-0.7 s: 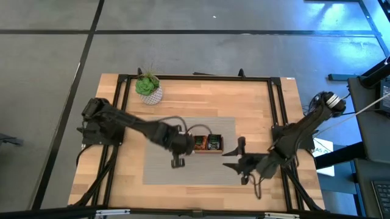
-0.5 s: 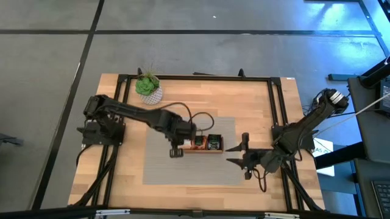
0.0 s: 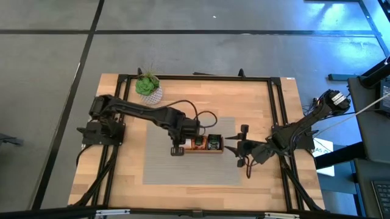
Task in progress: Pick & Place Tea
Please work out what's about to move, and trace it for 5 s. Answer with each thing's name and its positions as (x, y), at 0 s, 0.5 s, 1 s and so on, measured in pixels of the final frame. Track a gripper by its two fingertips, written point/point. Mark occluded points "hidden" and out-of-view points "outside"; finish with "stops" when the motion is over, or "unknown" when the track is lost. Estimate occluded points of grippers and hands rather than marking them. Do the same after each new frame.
robot's left gripper: (182, 142)/(182, 142) (183, 143)/(183, 143) (181, 143)/(181, 143) (181, 143)/(181, 144) (183, 135)/(183, 139) (176, 131)/(175, 136) (162, 117)/(162, 121) (157, 110)/(158, 114) (153, 104)/(155, 108) stops
robot's right gripper: (224, 146)/(225, 139) (224, 146)/(225, 139) (224, 146)/(225, 139) (224, 146)/(225, 139) (225, 147)/(225, 140) (236, 135)/(237, 128) (245, 125)/(247, 118) (250, 118)/(252, 112) (247, 121)/(249, 114) (248, 142)/(247, 134) (249, 140)/(247, 133)

